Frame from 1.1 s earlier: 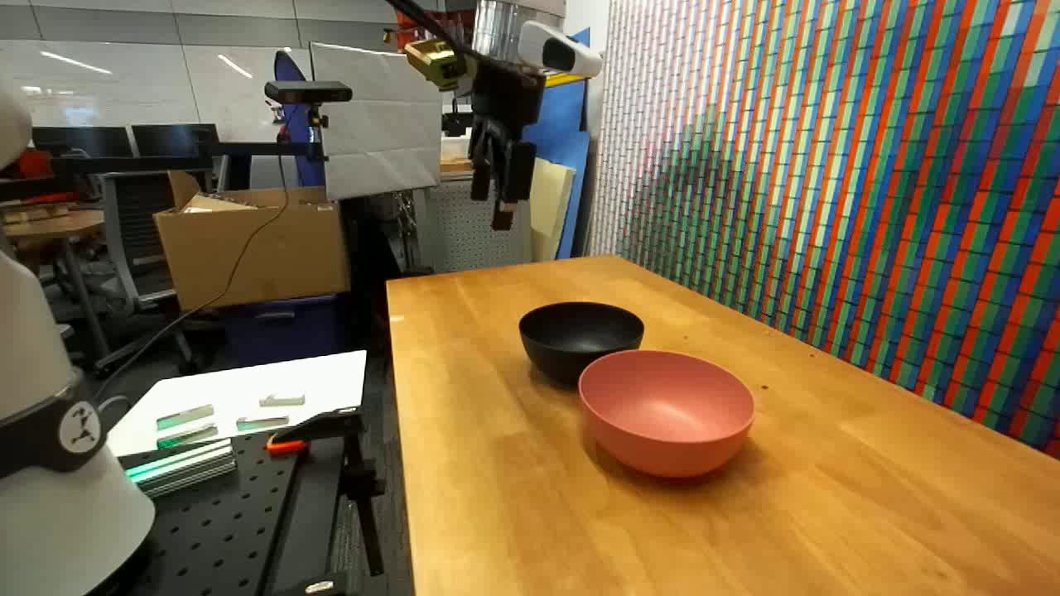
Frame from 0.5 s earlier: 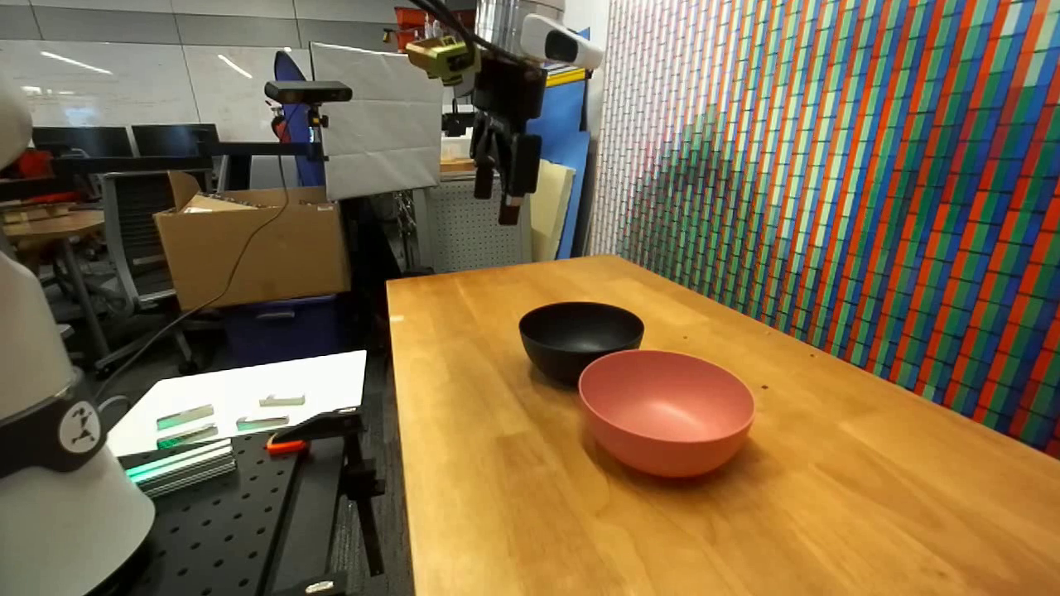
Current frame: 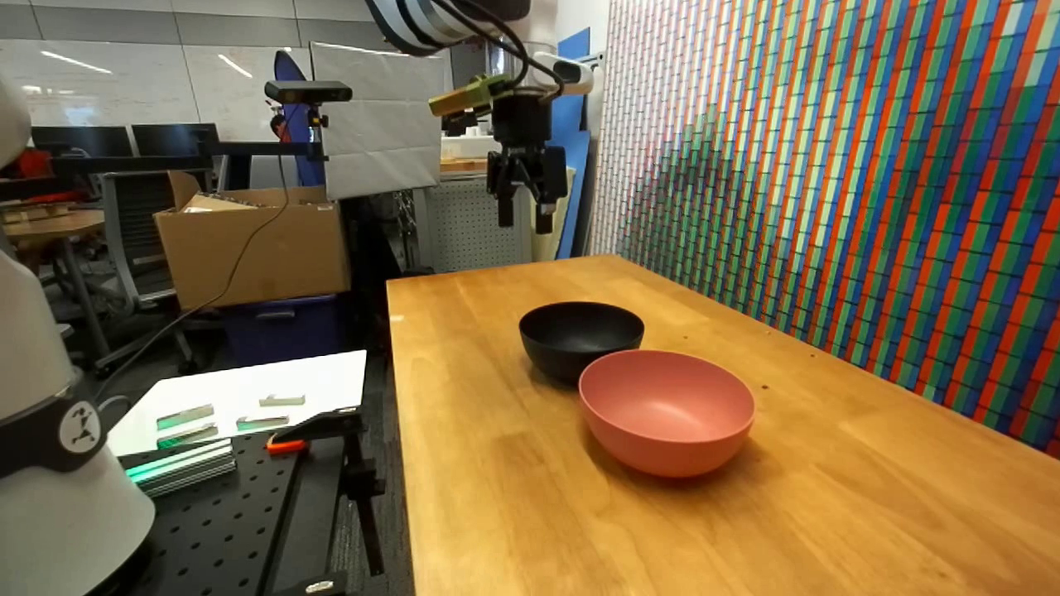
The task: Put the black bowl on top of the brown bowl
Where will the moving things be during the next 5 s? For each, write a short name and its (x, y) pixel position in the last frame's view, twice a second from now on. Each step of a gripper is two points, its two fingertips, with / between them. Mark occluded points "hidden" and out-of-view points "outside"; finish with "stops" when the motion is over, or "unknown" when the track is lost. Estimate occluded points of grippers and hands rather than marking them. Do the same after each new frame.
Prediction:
black bowl: (581, 343) (581, 343) (581, 343) (590, 339) (614, 324) (655, 275) (676, 264) (668, 306) (661, 346) (664, 370) (667, 394)
gripper: (544, 233)/(508, 227) (564, 282)/(525, 279) (566, 314)/(536, 310) (561, 322)/(553, 320) (566, 318)/(564, 318) (615, 262)/(613, 262) (629, 247)/(627, 247) (608, 297)/(605, 297) (614, 322)/(612, 321) (622, 333)/(616, 332) (640, 320)/(609, 315)

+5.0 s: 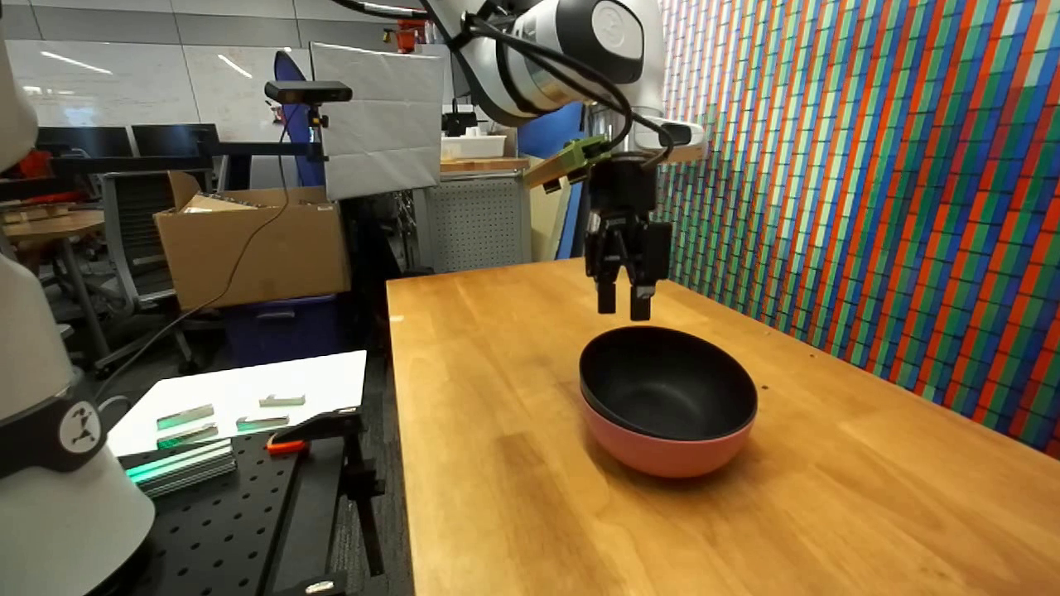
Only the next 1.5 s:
gripper: (640, 320)/(609, 315) (658, 225)/(615, 229) (660, 142)/(613, 148) (664, 104)/(613, 115)

